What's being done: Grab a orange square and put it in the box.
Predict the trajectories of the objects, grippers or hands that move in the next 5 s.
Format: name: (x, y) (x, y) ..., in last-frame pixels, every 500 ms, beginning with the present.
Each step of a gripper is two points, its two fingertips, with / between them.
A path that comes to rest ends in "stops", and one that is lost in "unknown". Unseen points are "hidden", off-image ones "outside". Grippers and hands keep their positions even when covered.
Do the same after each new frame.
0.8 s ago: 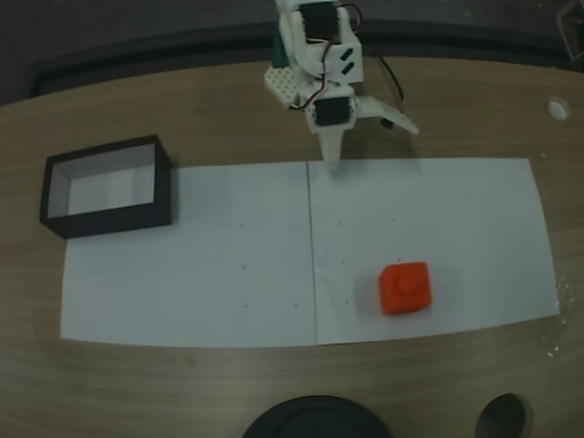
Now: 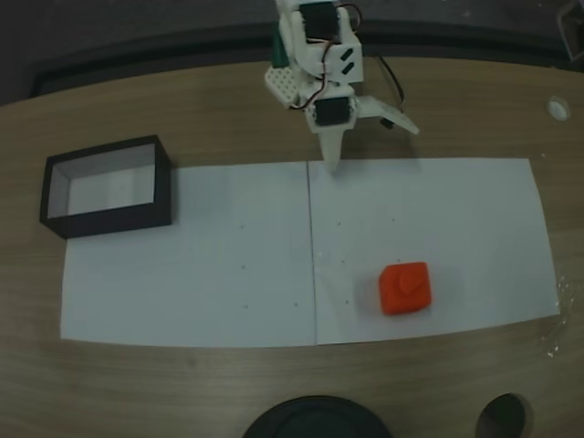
orange block: (405, 288) (405, 288) (405, 288) (405, 288) (402, 287) (400, 285) (322, 264) (202, 223) (111, 162) (101, 158) (80, 192)
gripper: (339, 187)/(339, 187) (316, 198)/(318, 199) (391, 175)/(373, 169) (403, 249)/(372, 204) (419, 284)/(384, 236) (417, 304)/(385, 257) (404, 315)/(393, 294) (118, 225)/(132, 207) (44, 148)/(63, 136) (65, 167)/(82, 154) (65, 170)/(106, 136)

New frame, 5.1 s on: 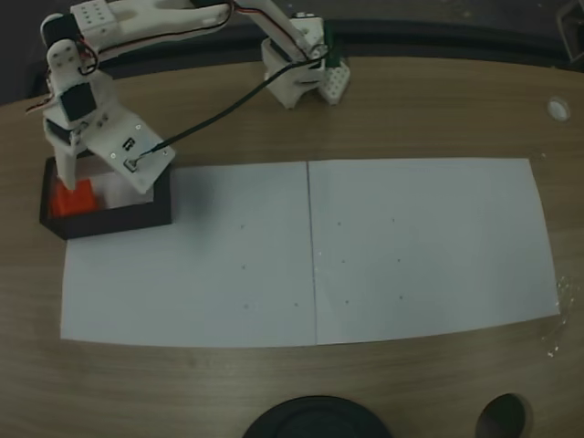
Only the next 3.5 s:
gripper: (60, 177)/(90, 154) (189, 159)/(189, 159) (354, 10)/(354, 10) outside outside (340, 180)/(340, 180) (332, 203)/(332, 203) (327, 189)/(327, 189)

